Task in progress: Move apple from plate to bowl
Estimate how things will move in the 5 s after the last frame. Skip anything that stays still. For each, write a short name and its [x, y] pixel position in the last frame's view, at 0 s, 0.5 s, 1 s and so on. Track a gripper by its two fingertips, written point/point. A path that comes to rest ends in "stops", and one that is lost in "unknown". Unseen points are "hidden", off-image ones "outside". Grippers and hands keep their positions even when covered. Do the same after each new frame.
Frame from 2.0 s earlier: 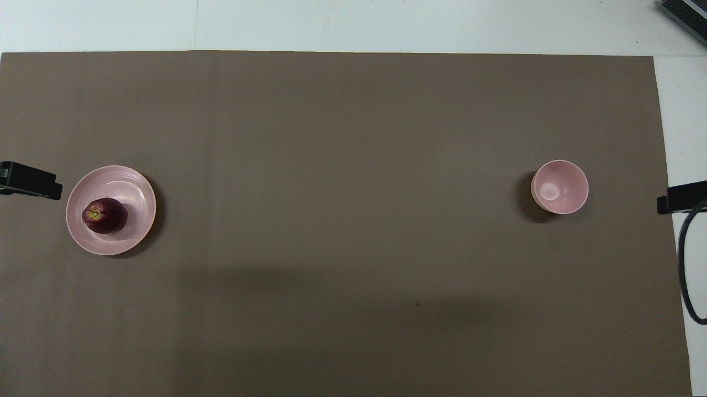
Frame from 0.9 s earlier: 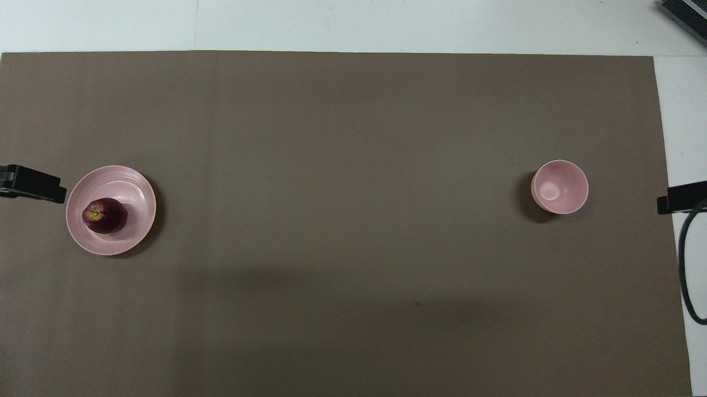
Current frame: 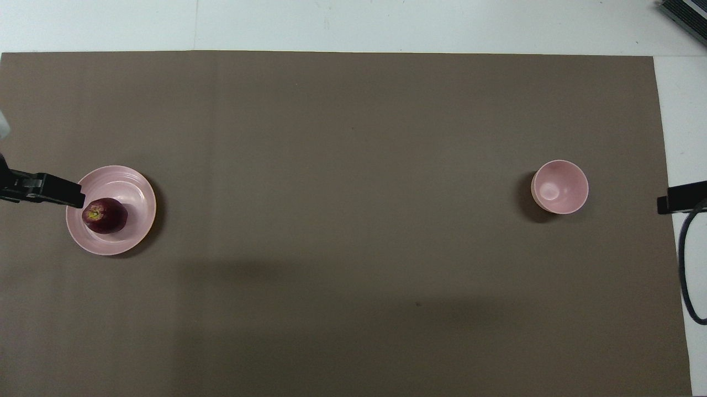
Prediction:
dark red apple: [105, 215] [105, 215] [105, 215] [105, 215] [105, 215] [106, 216] [107, 216] [107, 216] [109, 217] [107, 222] [129, 215]
robot's left gripper: [78, 201]/[18, 196] [66, 206]/[11, 198] [72, 215]/[24, 204] [93, 218]/[50, 207] [113, 215]/[73, 204] [125, 222]/[87, 211] [126, 224]/[90, 214] [125, 223]/[90, 214] [125, 223]/[95, 215] [119, 228]/[88, 222] [145, 220]/[113, 214]
robot's right gripper: outside/[664, 205] outside/[664, 205] outside/[664, 205] outside/[664, 205] outside/[664, 205] outside/[664, 205] outside/[664, 205] outside/[664, 205] outside/[662, 206] [692, 214]/[634, 210] [616, 210]/[570, 205]

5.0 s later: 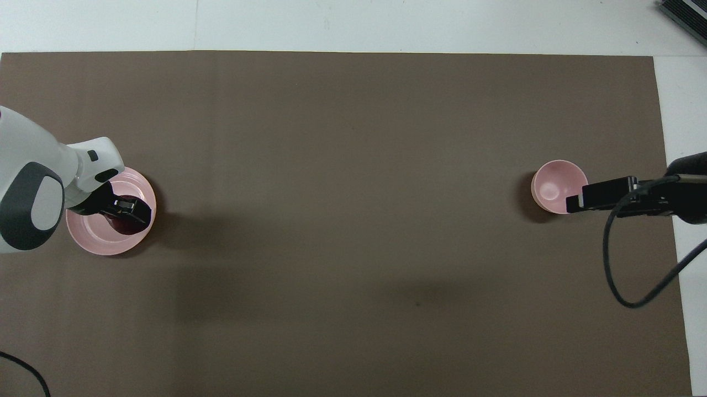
dark red apple: [127, 215] [176, 207] [252, 207] [314, 210] [376, 209] [421, 210] [467, 222] [495, 233] [504, 239] stops
robot's left gripper: [144, 220]/[112, 214] [188, 210]/[155, 204] [270, 209]/[238, 210] [328, 209]/[296, 217] [398, 200]/[370, 224] [430, 182]/[416, 225] [486, 198]/[475, 244] [509, 210]/[499, 256] [514, 213]/[503, 260] [514, 212]/[503, 262] [500, 203]/[485, 259]
robot's right gripper: [620, 209]/[573, 204] [561, 203]/[528, 198] [518, 210]/[496, 200] [497, 216]/[480, 205] [488, 219]/[478, 208] [495, 219]/[489, 212] [489, 217]/[485, 209] [491, 224]/[487, 215] [491, 229]/[487, 221] stops

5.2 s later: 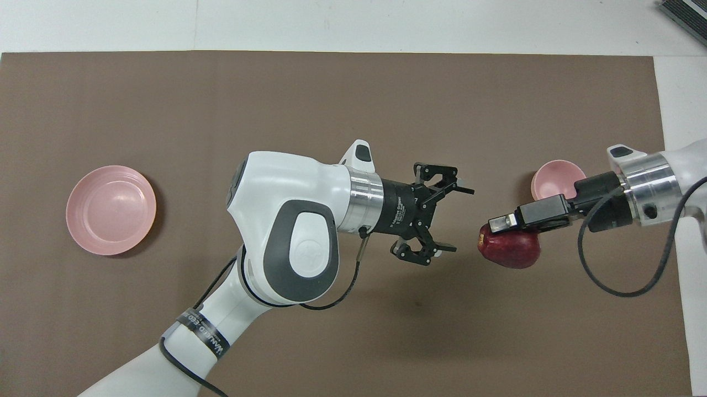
dark red apple: [509, 244] [540, 229] [566, 202] [571, 178] hidden hidden [561, 187] hidden hidden [565, 186] [566, 186]
robot's left gripper: [471, 192]/[456, 245] [403, 205]/[375, 245] [319, 190]/[287, 222] [231, 201]/[190, 219] [184, 182]/[140, 199] [170, 169]/[123, 184] [127, 182]/[75, 184] [113, 190]/[58, 193] [119, 192]/[64, 194] [116, 195]/[60, 197] [93, 197]/[35, 200]
robot's right gripper: [499, 232]/[490, 227] [535, 216]/[518, 215] [569, 188]/[543, 193] [580, 151]/[551, 168] [570, 142]/[544, 163] [566, 156]/[542, 176] [568, 164]/[544, 183] [563, 167]/[546, 181] [561, 170]/[552, 177] [605, 153]/[566, 174] [635, 179]/[580, 187]

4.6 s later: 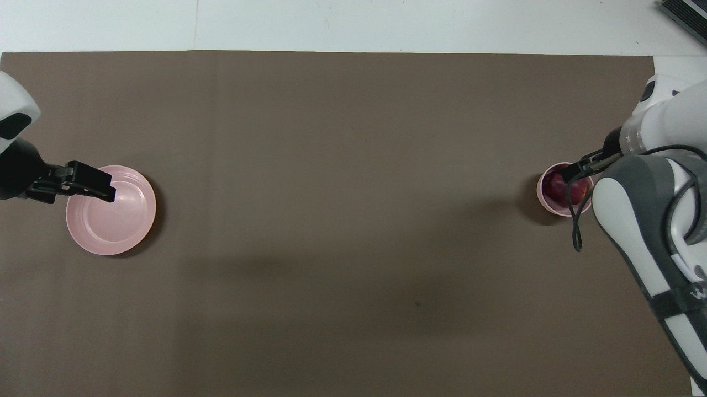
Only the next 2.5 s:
robot's left gripper: [110, 195]/[53, 197] [93, 197]/[34, 200] [77, 205]/[14, 207] [62, 197]/outside stops
robot's right gripper: [611, 155]/[567, 173] [649, 187]/[591, 193] outside/[653, 226] outside/[659, 237] outside/[679, 224] outside/[668, 212]

